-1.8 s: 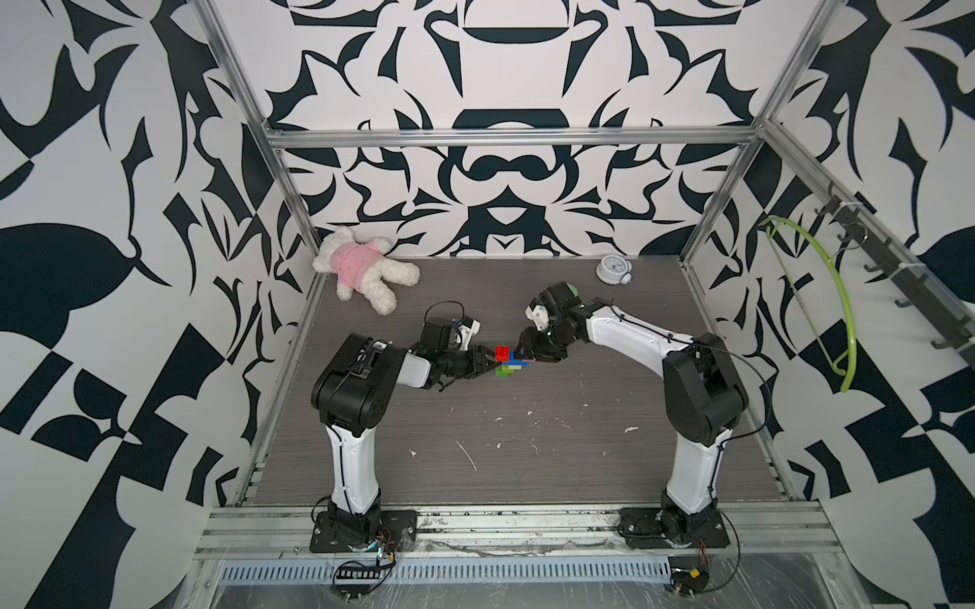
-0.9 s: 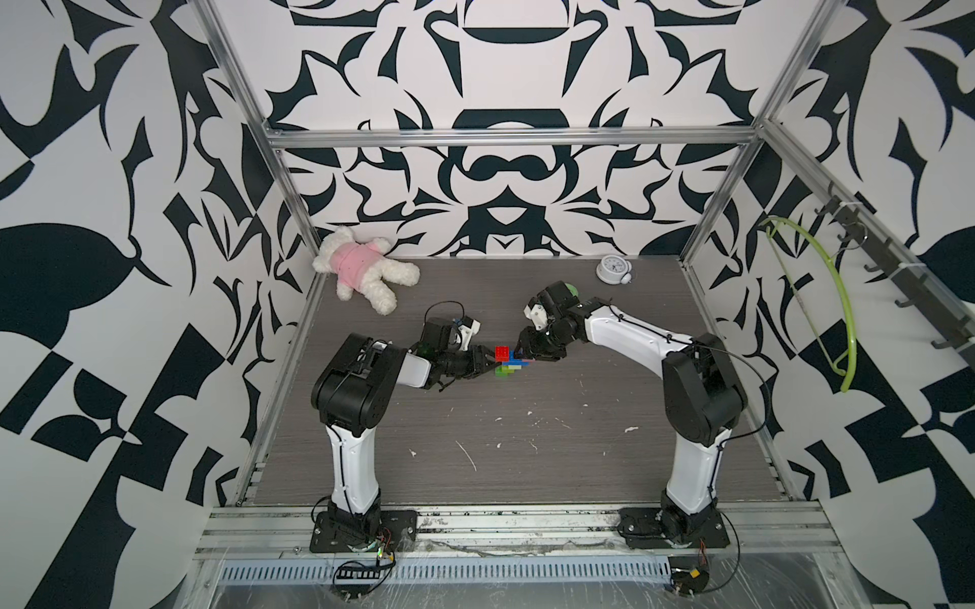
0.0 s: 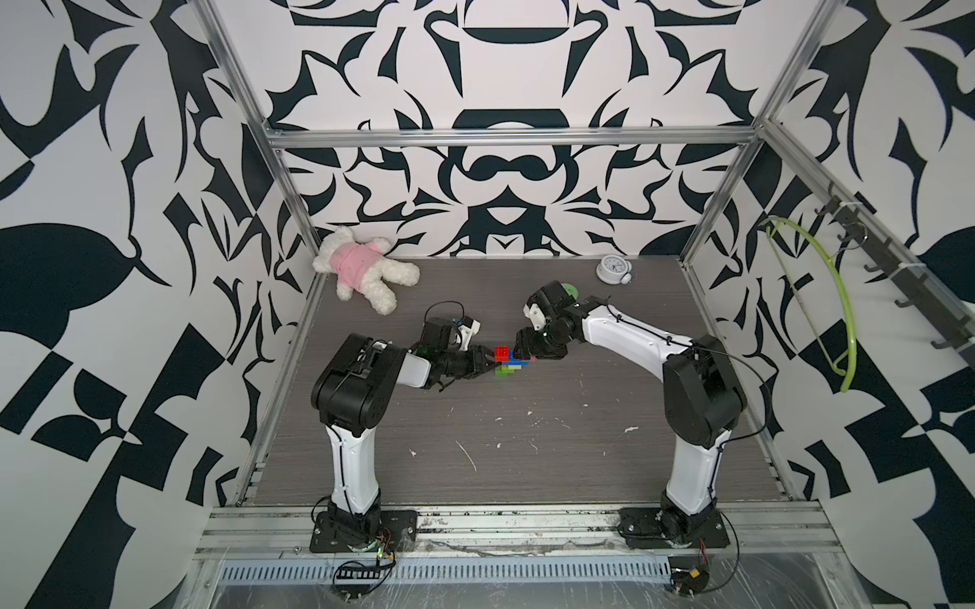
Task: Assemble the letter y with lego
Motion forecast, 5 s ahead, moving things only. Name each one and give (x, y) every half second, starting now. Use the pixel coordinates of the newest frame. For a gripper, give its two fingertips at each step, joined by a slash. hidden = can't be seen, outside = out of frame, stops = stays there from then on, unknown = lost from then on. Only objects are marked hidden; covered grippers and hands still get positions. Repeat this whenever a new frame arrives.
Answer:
right gripper: (513, 356)/(513, 352) (513, 347)/(513, 340) (532, 346)/(519, 327) (530, 358)/(521, 347) (524, 362)/(519, 352) (513, 366)/(511, 355) stops

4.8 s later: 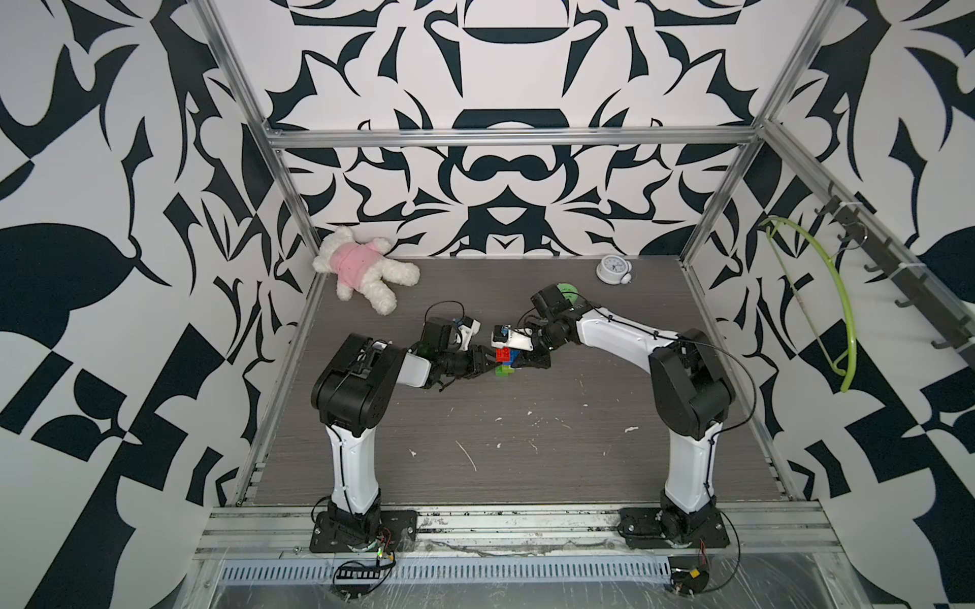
multicolored lego assembly: (513, 362) (512, 362) (512, 362) (512, 364) (511, 365) (510, 373) (510, 383) (509, 388) (510, 386) (509, 381) (509, 376)
left gripper: (501, 365)/(501, 358) (500, 365)/(499, 356) (498, 363)/(496, 354) (493, 359)/(491, 353) (486, 355)/(484, 351) (480, 354)/(478, 349) stops
right gripper: (510, 365)/(510, 355) (510, 365)/(510, 355) (510, 365)/(510, 355) (512, 367)/(510, 356) (511, 369)/(510, 357) (514, 375)/(511, 365) (516, 383)/(510, 375) (515, 387)/(507, 379) (519, 384)/(511, 377) (523, 378)/(514, 372) (524, 373)/(515, 366)

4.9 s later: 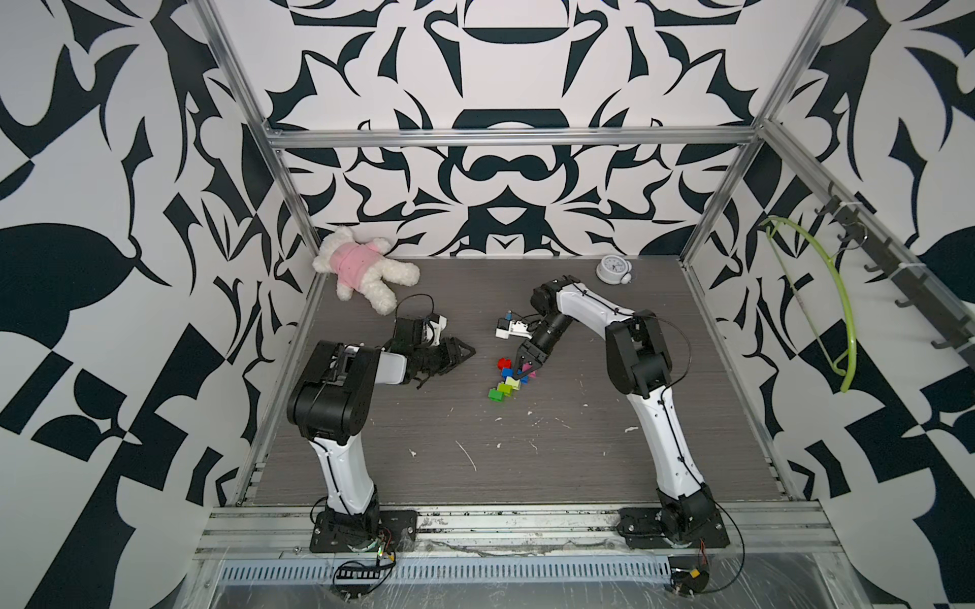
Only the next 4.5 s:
left gripper: (475, 353)/(474, 349) (475, 353)/(474, 349) (482, 352)/(481, 346) (489, 350)/(487, 344) (498, 358)/(495, 353) (506, 367)/(503, 361) (513, 375)/(510, 368) (462, 350)/(464, 339) (407, 327)/(410, 312) (404, 370)/(402, 349)
right gripper: (524, 375)/(515, 368) (526, 367)/(516, 358) (525, 358)/(518, 351) (524, 349)/(519, 344) (542, 329)/(536, 321) (544, 330)/(539, 323) (548, 332)/(542, 324) (575, 343)/(572, 328) (603, 359)/(603, 336) (614, 379)/(614, 356)

